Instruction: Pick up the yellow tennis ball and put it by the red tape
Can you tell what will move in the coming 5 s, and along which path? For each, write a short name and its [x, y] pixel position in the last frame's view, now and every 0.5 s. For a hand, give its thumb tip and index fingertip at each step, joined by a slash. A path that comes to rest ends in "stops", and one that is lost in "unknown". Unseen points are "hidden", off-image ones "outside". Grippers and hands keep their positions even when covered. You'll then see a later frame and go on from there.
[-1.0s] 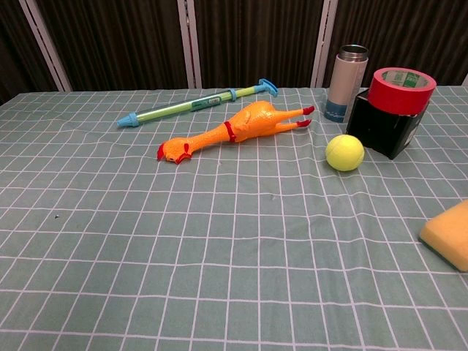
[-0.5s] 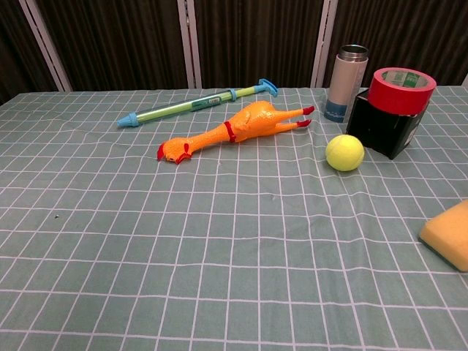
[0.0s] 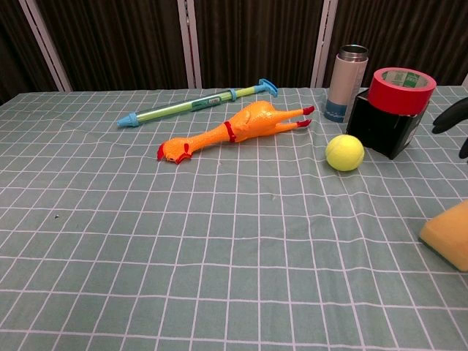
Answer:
yellow tennis ball: [344, 153] [344, 153] [344, 153] [344, 153] [345, 151] [346, 142] [346, 143] [354, 139] [362, 136] [365, 134] [367, 129]
orange sponge: [456, 235] [456, 235] [456, 235] [456, 235] [455, 235] [455, 234] [456, 233] [457, 232] [459, 230] [463, 223] [466, 220]
black five-fingered robot hand: [462, 156]/[434, 131] [382, 160]/[364, 124] [358, 152]/[330, 129] [357, 153]/[326, 138] [356, 155]/[323, 143] [356, 148]/[323, 138] [354, 140]/[323, 126] [359, 136]/[327, 122] [368, 134]/[336, 118] [373, 130]/[342, 106] [374, 127]/[344, 100]

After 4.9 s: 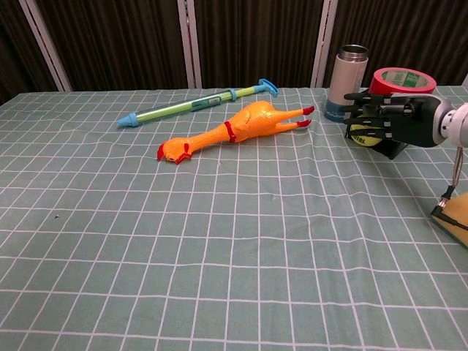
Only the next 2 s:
yellow tennis ball: [367, 129] [364, 129] [374, 125] [377, 125] [378, 126]
black five-fingered robot hand: [375, 126]/[344, 97] [369, 133]/[343, 112] [375, 133]/[344, 107] [378, 138]/[346, 107] [379, 154]/[344, 121]

